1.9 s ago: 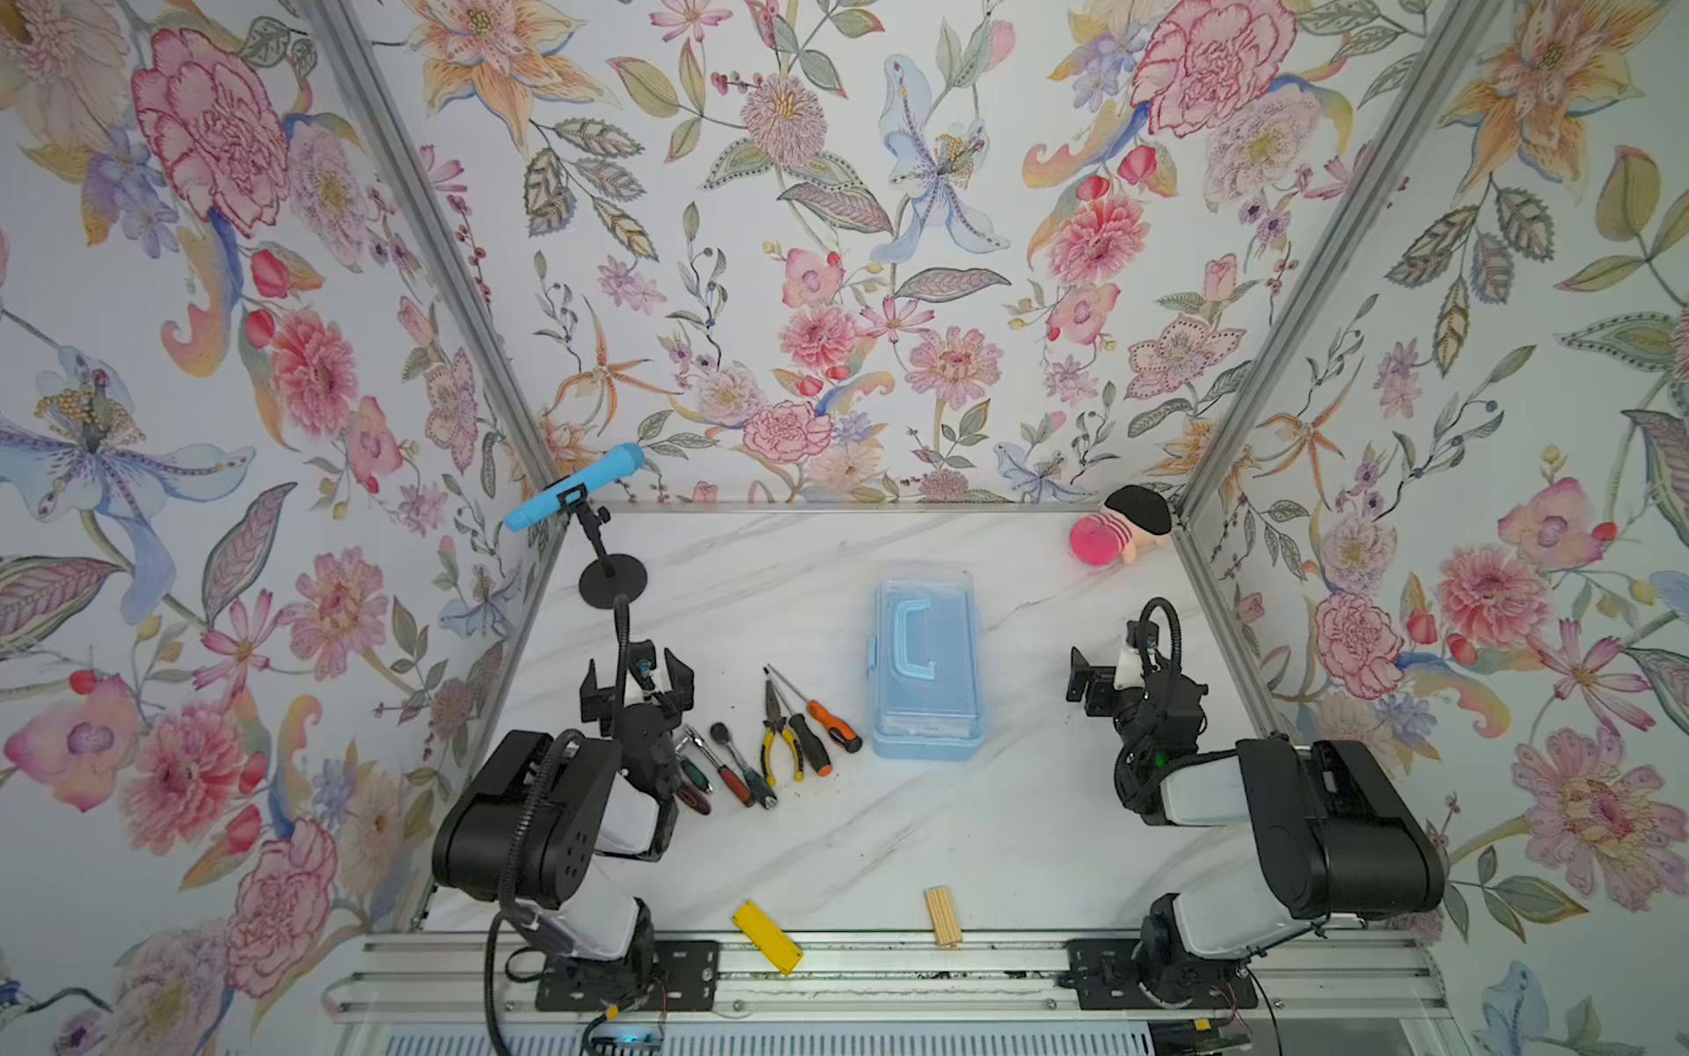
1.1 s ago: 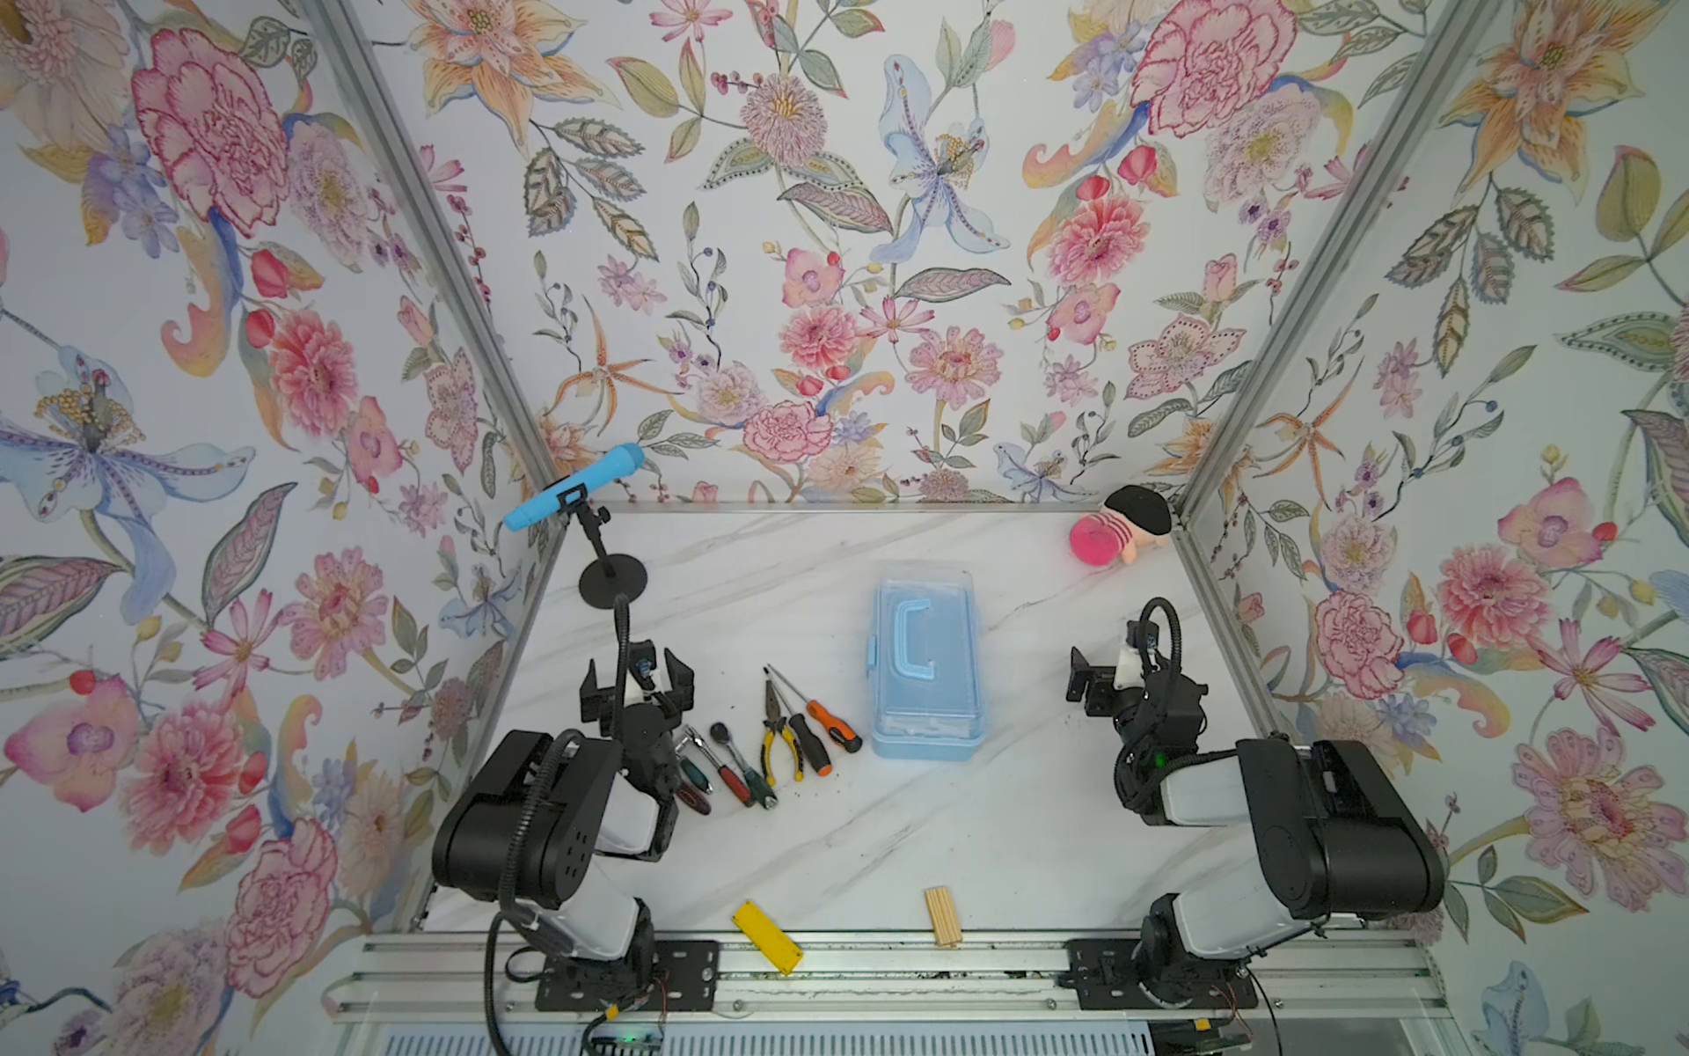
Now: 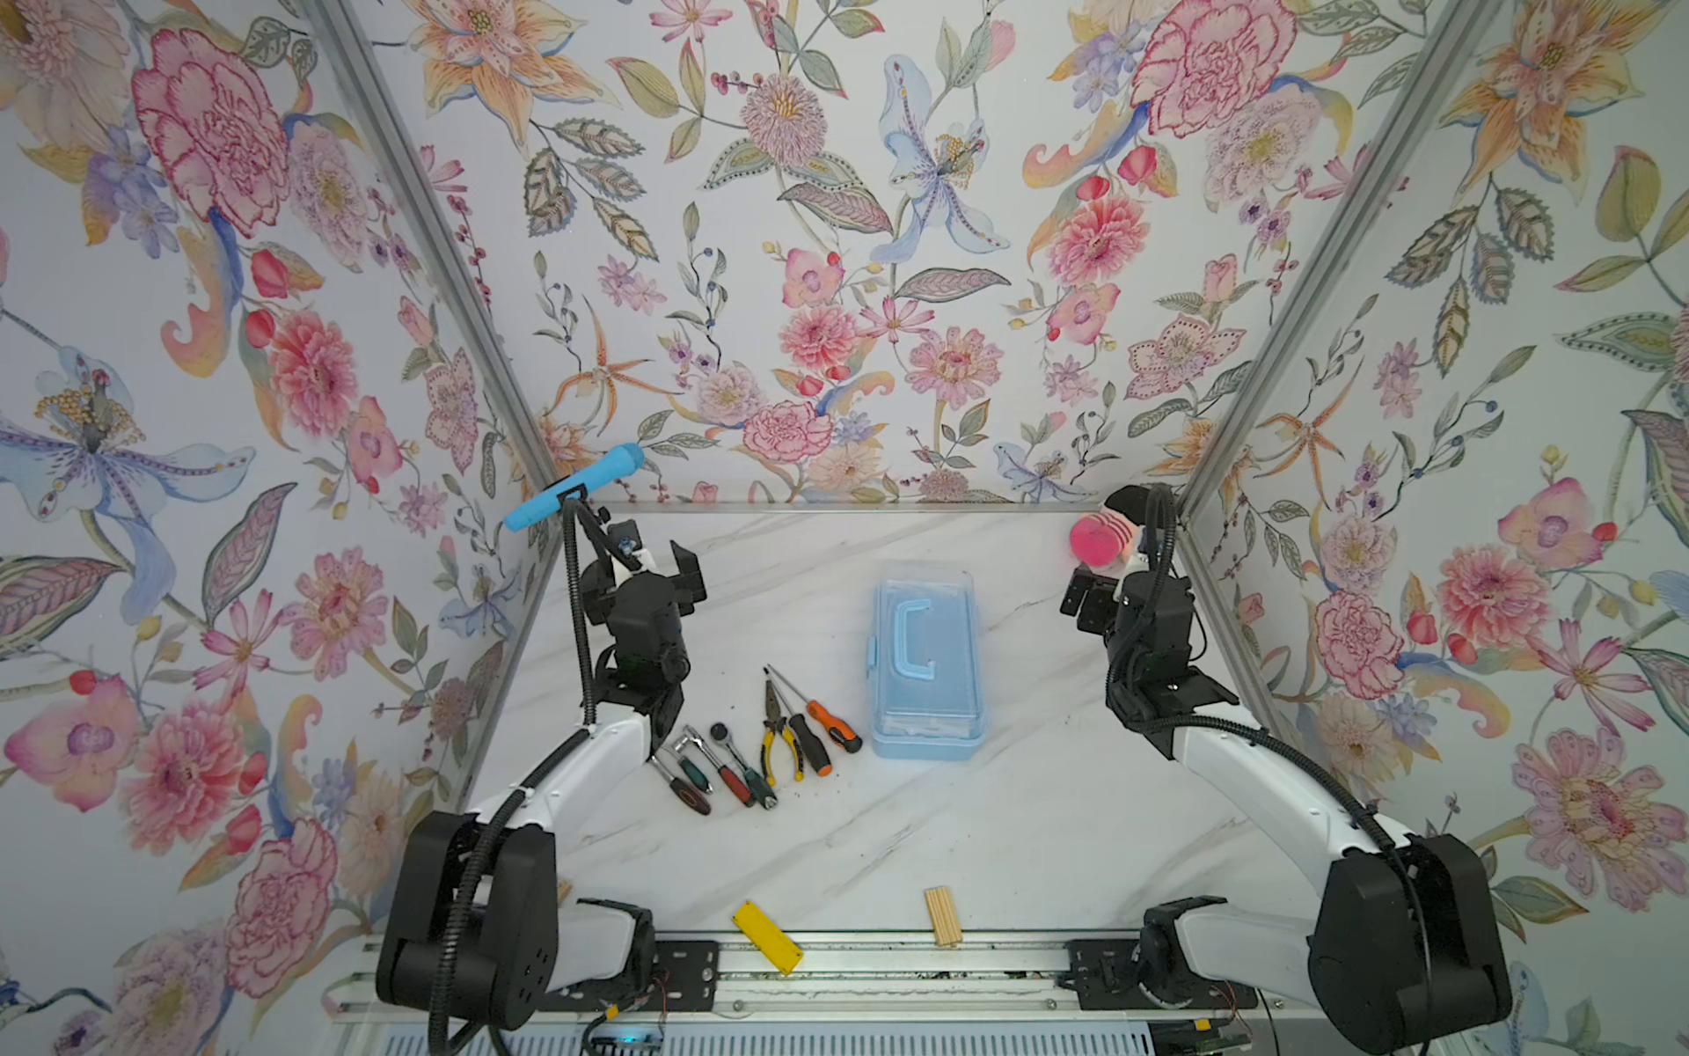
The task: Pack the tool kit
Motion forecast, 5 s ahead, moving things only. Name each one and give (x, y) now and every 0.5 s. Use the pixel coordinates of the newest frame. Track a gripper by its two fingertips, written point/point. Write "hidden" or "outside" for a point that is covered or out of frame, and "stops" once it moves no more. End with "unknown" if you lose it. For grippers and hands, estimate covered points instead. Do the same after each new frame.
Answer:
robot's left gripper: (603, 565)/(673, 546) (741, 603)/(800, 596) (779, 630)/(831, 626) (788, 642)/(839, 638) (784, 654)/(835, 650) (797, 645)/(847, 641) (821, 624)/(872, 625) (839, 624)/(888, 628) (828, 631)/(878, 637) (822, 639)/(872, 645) (839, 641)/(885, 642)
robot's right gripper: (1083, 567)/(1154, 582) (910, 554)/(965, 551) (891, 613)/(927, 619) (885, 639)/(917, 647) (876, 638)/(910, 648) (879, 626)/(904, 641) (883, 623)/(902, 640) (878, 623)/(889, 641) (883, 624)/(888, 635) (912, 615)/(912, 621) (938, 607)/(937, 612)

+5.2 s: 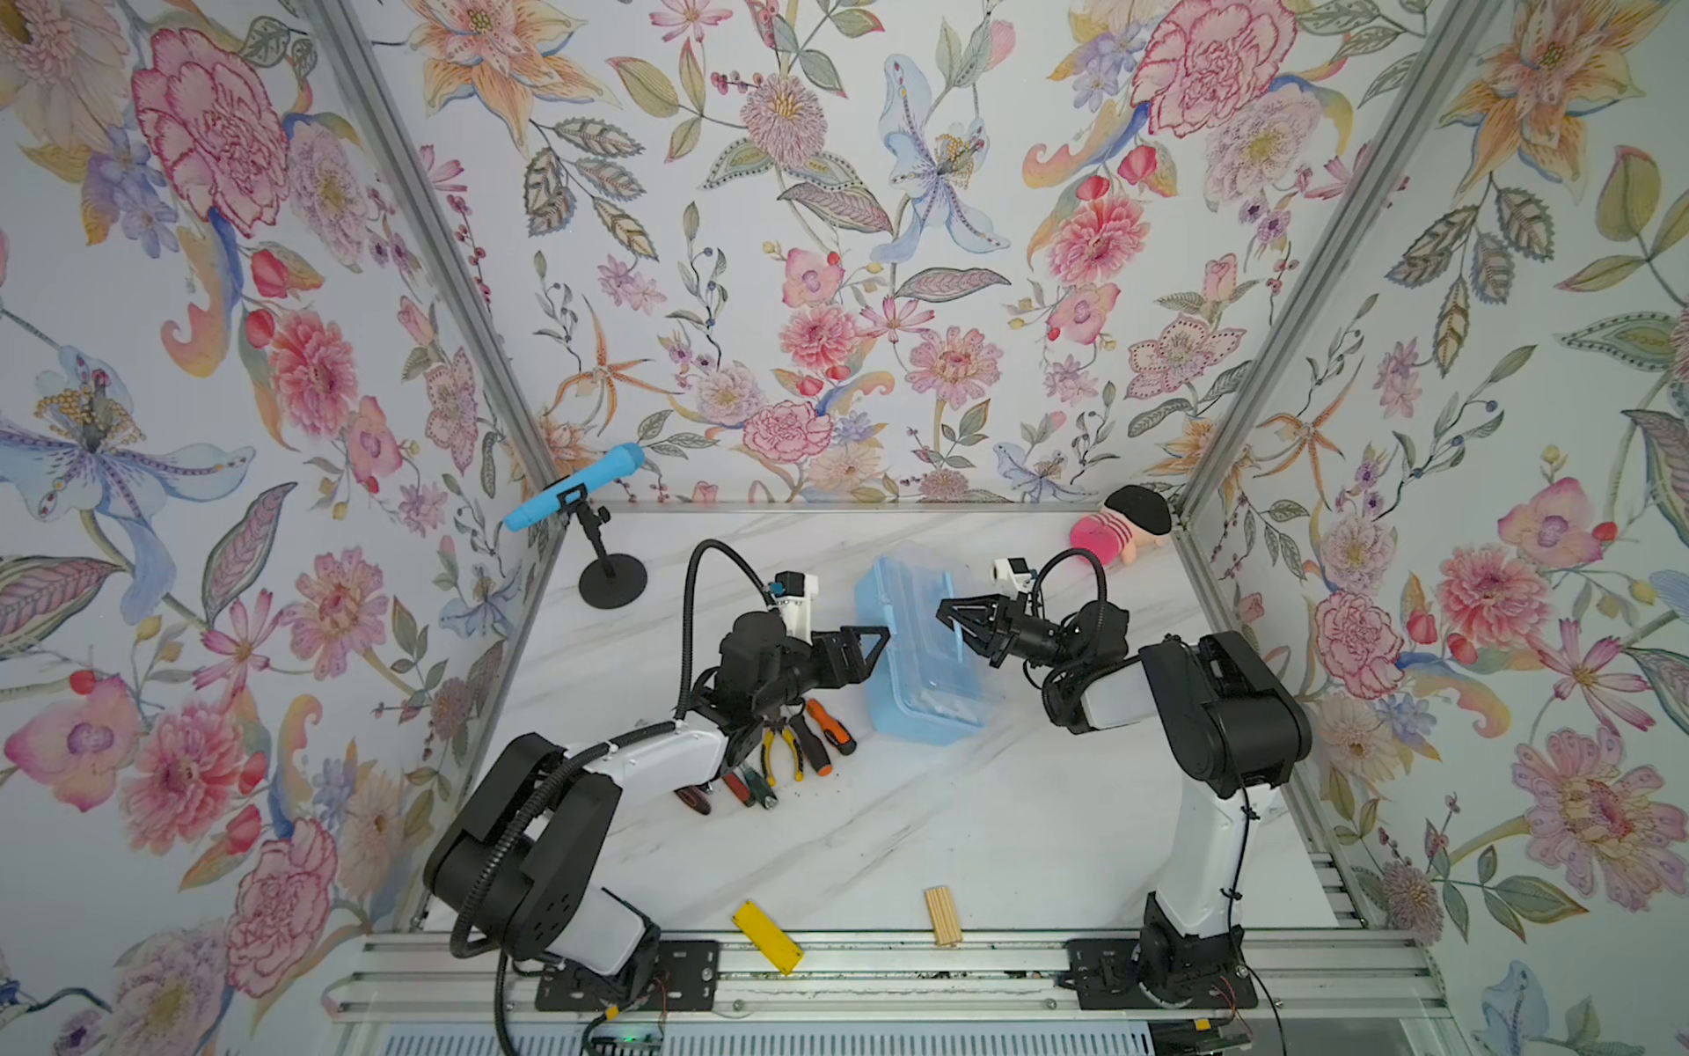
robot's left gripper: (845, 636)/(886, 632) (852, 650)/(884, 636) (867, 638)/(895, 623) (874, 633)/(894, 614) (866, 592)/(869, 574) (854, 643)/(870, 621) (865, 651)/(880, 629) (880, 641)/(882, 612) (881, 642)/(880, 607) (875, 634)/(870, 601) (841, 643)/(852, 620)

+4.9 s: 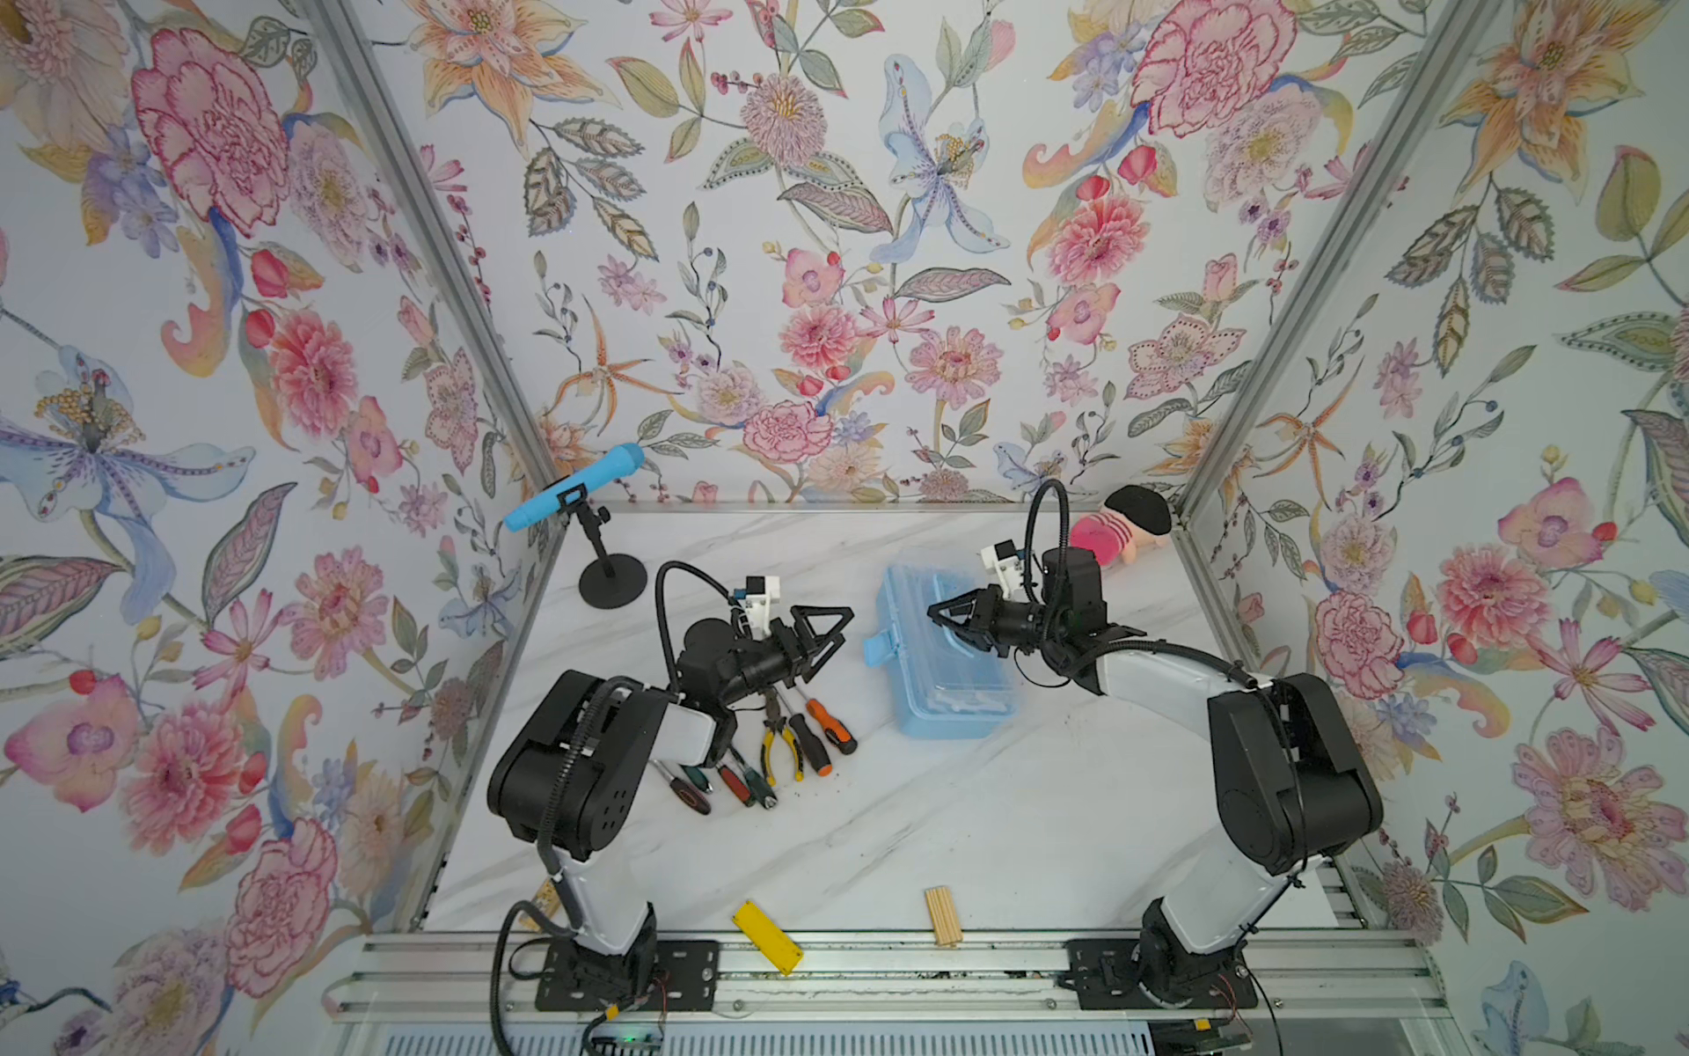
robot's left gripper: (843, 638)/(851, 614) (842, 636)/(862, 615) (870, 622)/(892, 604) (874, 620)/(899, 603) (876, 632)/(903, 615) (892, 628)/(916, 611) (896, 628)/(918, 610) (898, 625)/(921, 608) (943, 578)/(969, 564) (981, 586)/(1010, 575) (976, 591)/(1007, 581)
robot's right gripper: (931, 613)/(935, 617) (924, 617)/(927, 622) (921, 615)/(922, 621) (925, 613)/(925, 619) (923, 615)/(923, 621) (920, 621)/(921, 626) (920, 621)/(926, 634) (933, 616)/(944, 634) (1000, 597)/(1014, 615) (1044, 613)/(1059, 635) (1055, 626)/(1071, 646)

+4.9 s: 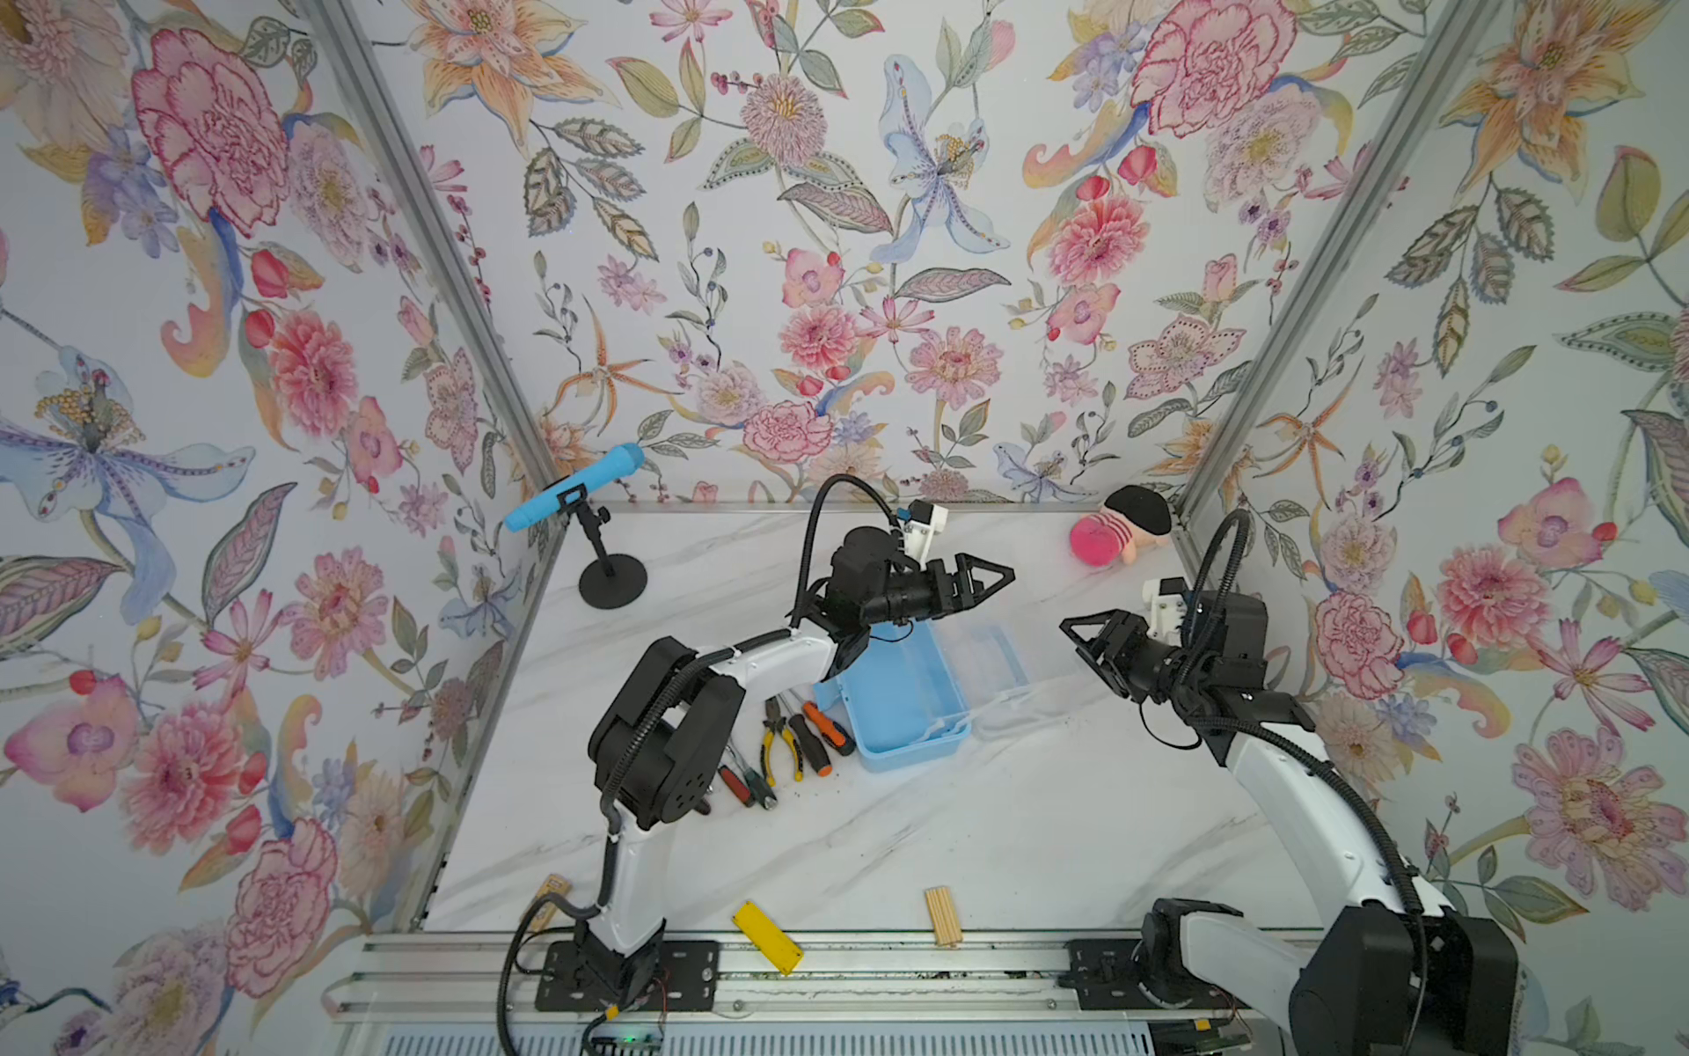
ratchet with black and red handle: (678, 781) (678, 781) hidden hidden hidden (678, 781) (678, 781) (686, 778) (695, 772) (697, 771) (697, 714)
robot's left gripper: (984, 587)/(1013, 575) (854, 612)/(909, 607) (686, 734)/(735, 707) (659, 793)/(690, 765) (650, 802)/(681, 772) (661, 791)/(695, 767) (654, 776)/(685, 757) (671, 763)/(692, 752) (677, 756)/(693, 750) (686, 755)/(688, 754) (695, 694)/(698, 693)
robot's right gripper: (1063, 624)/(1078, 646) (971, 608)/(995, 612) (936, 626)/(961, 625) stops

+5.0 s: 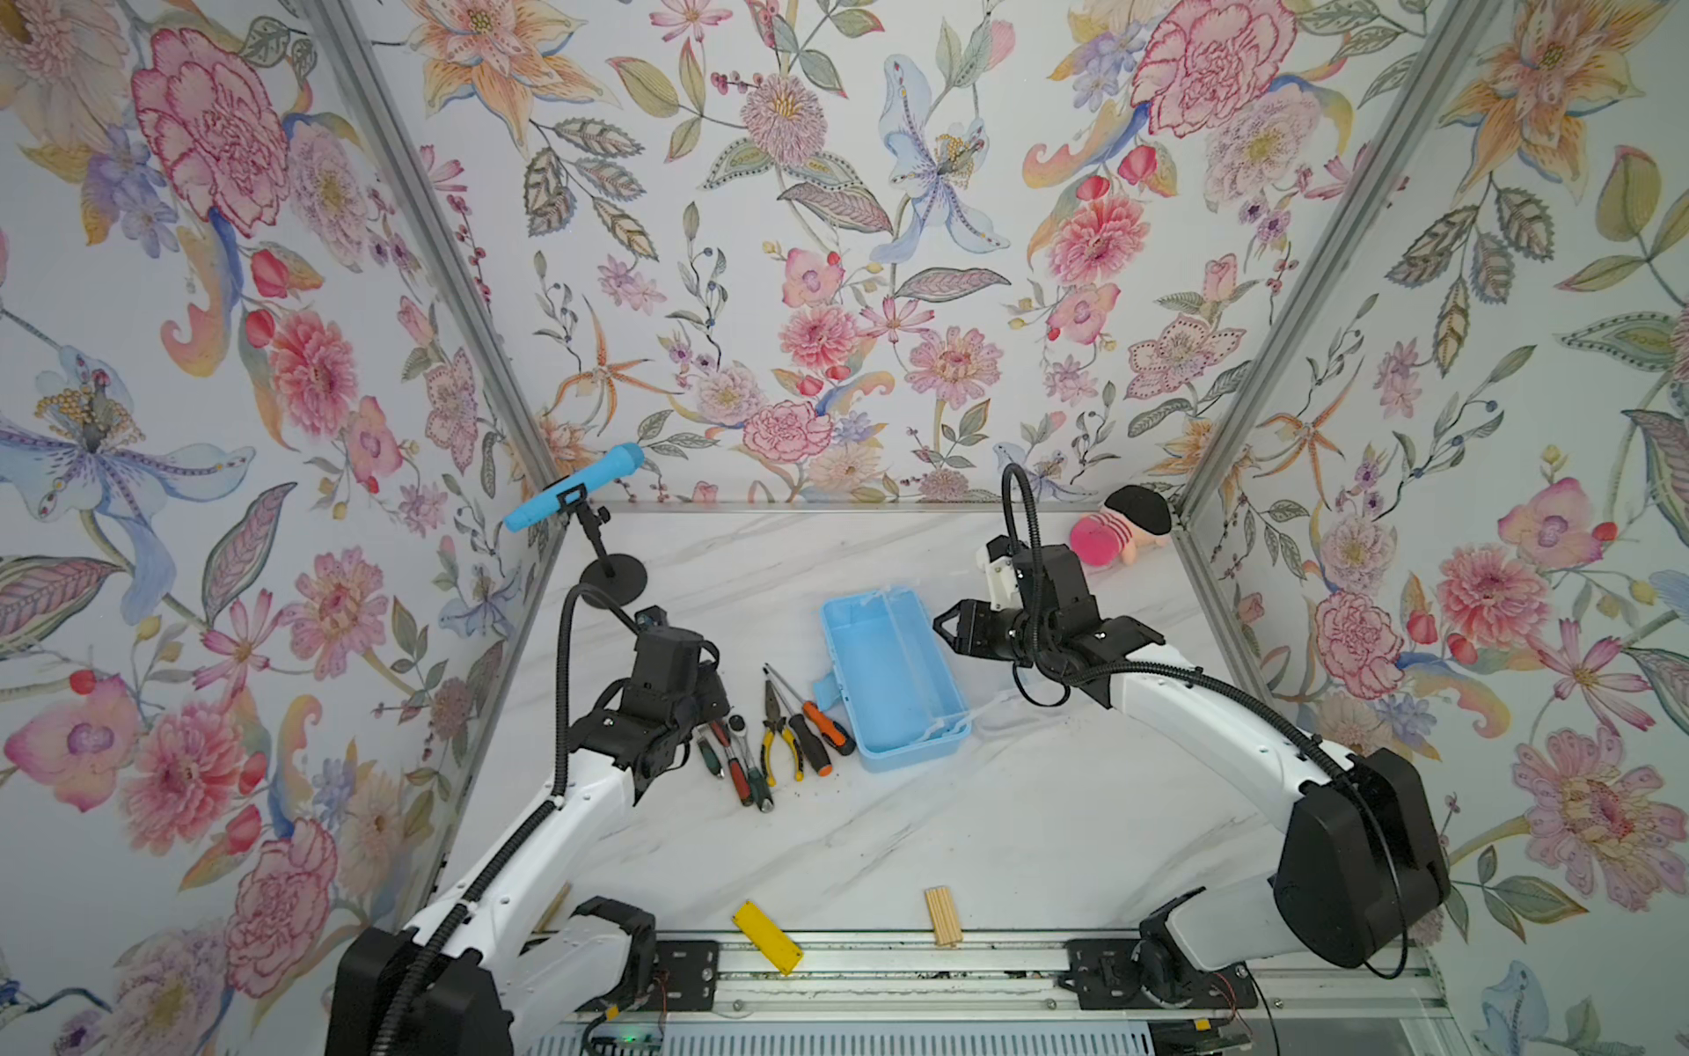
ratchet with black and red handle: (697, 710) (841, 659) (880, 648) (903, 644) (886, 668) (874, 684) (879, 673) stops
robot's left gripper: (701, 684)/(704, 683) (849, 630)/(852, 629) (907, 625)/(909, 625) (901, 624)/(904, 624) (876, 652)/(878, 652) (878, 662)/(880, 661) (891, 642)/(897, 642) (861, 636)/(888, 636) (719, 688)/(749, 678) (675, 722)/(699, 709) (672, 731)/(692, 720)
robot's right gripper: (936, 623)/(957, 627) (952, 614)/(973, 619) (971, 624)/(993, 629) (978, 629)/(999, 635) (969, 628)/(991, 634) (967, 630)/(988, 635) (966, 632)/(987, 636) (959, 633)/(980, 638) (939, 635)/(961, 635) (921, 642)/(942, 642) (916, 633)/(938, 633)

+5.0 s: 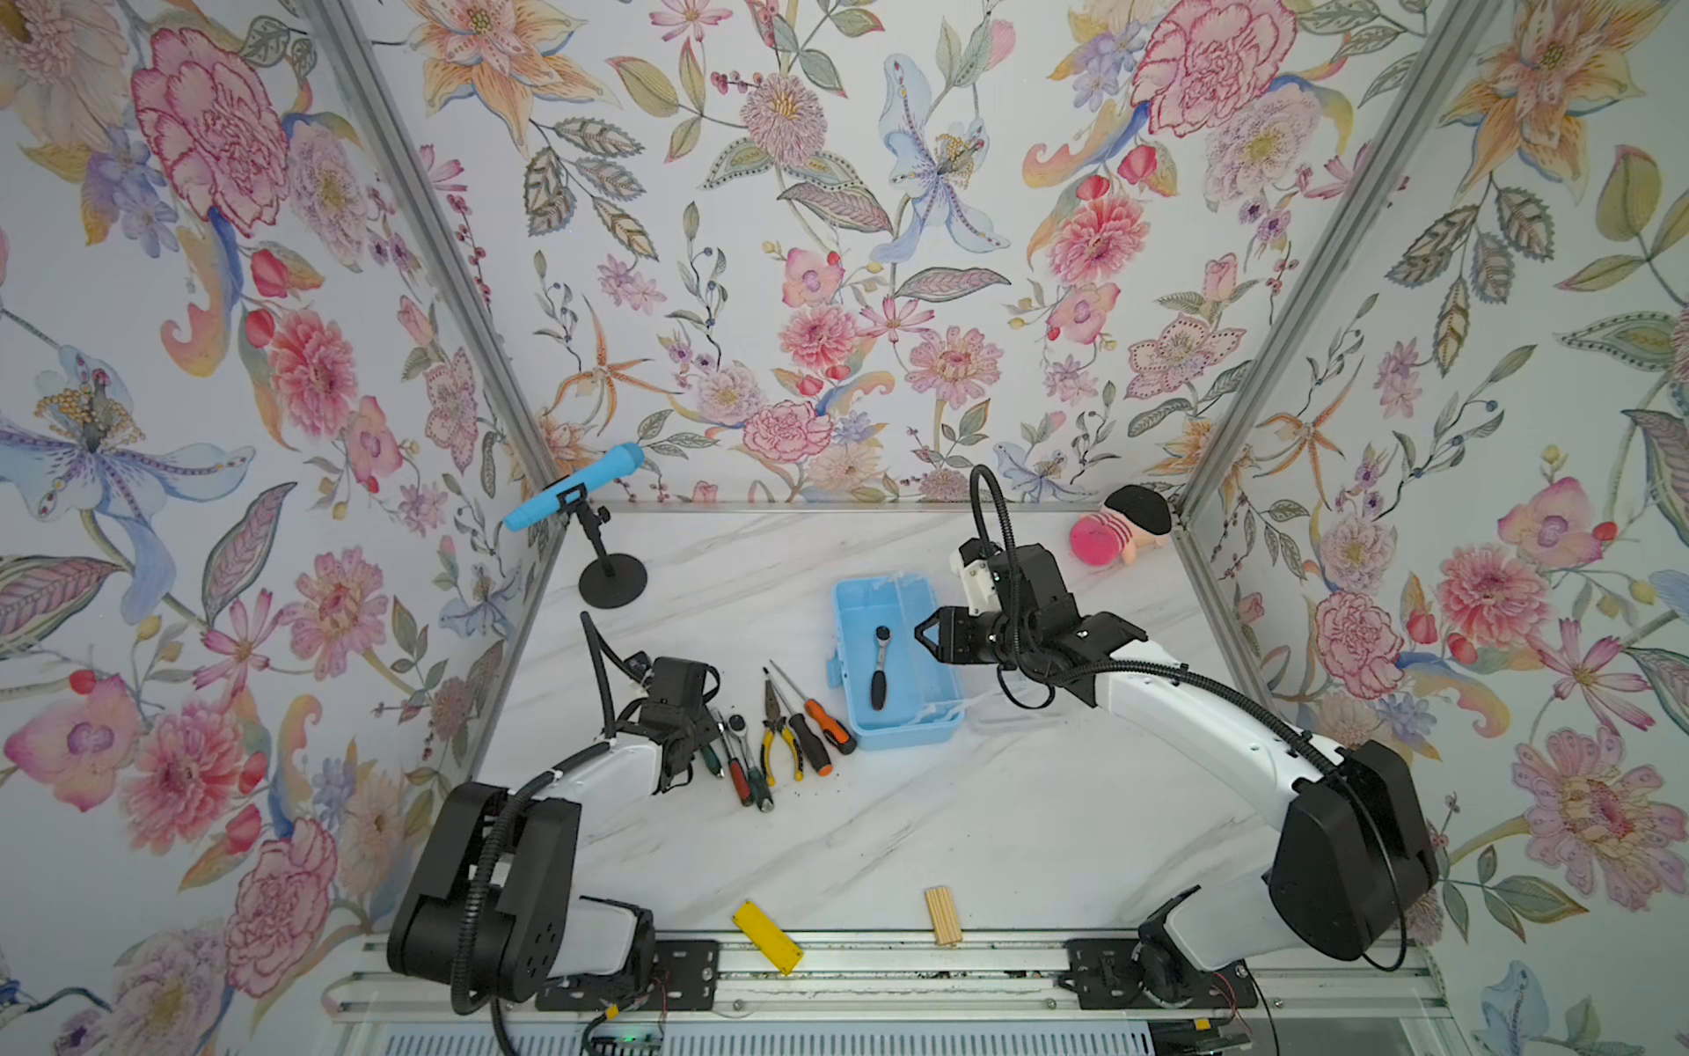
ratchet with green handle: (705, 750) (697, 752) (691, 737) (797, 645) (855, 645) (891, 657) (899, 668) hidden hidden hidden hidden
robot's left gripper: (672, 731)/(692, 720) (681, 723)/(689, 718) (681, 721)/(687, 719) (797, 613)/(802, 611) (870, 634)/(875, 633) (883, 635)/(888, 634) (880, 634)/(895, 629) (814, 635)/(833, 629) (732, 740)/(754, 731) (721, 748)/(739, 740) (722, 749)/(735, 742)
robot's right gripper: (916, 633)/(938, 633) (916, 632)/(938, 633) (916, 632)/(938, 633) (921, 627)/(943, 629) (940, 630)/(961, 632) (943, 629)/(964, 632) (933, 638)/(957, 640) (874, 641)/(903, 634) (833, 699)/(860, 687) stops

